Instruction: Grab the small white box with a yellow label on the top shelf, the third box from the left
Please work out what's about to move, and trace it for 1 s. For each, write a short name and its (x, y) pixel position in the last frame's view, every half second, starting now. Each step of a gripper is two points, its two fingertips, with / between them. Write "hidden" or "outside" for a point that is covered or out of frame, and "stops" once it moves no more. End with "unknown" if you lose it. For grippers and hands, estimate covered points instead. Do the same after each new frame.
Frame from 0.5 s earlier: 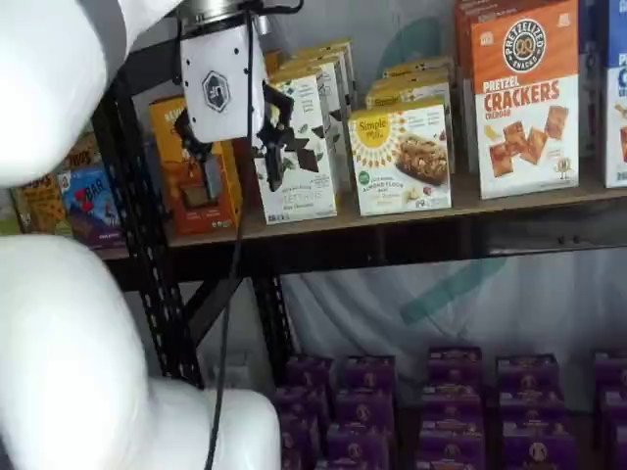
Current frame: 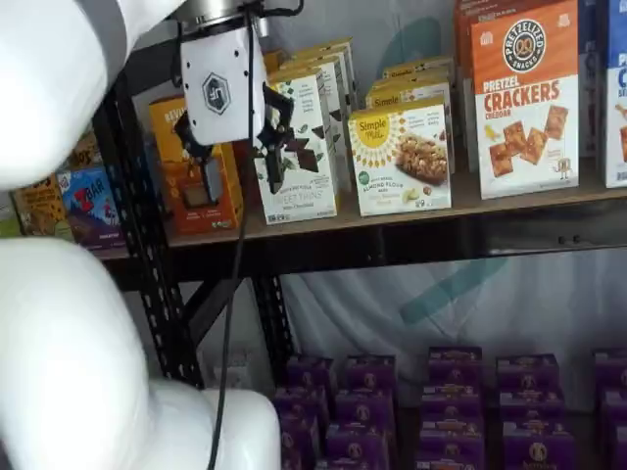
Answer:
gripper: (217, 195)/(273, 189) (240, 198)/(295, 188) (270, 188)/(324, 178)

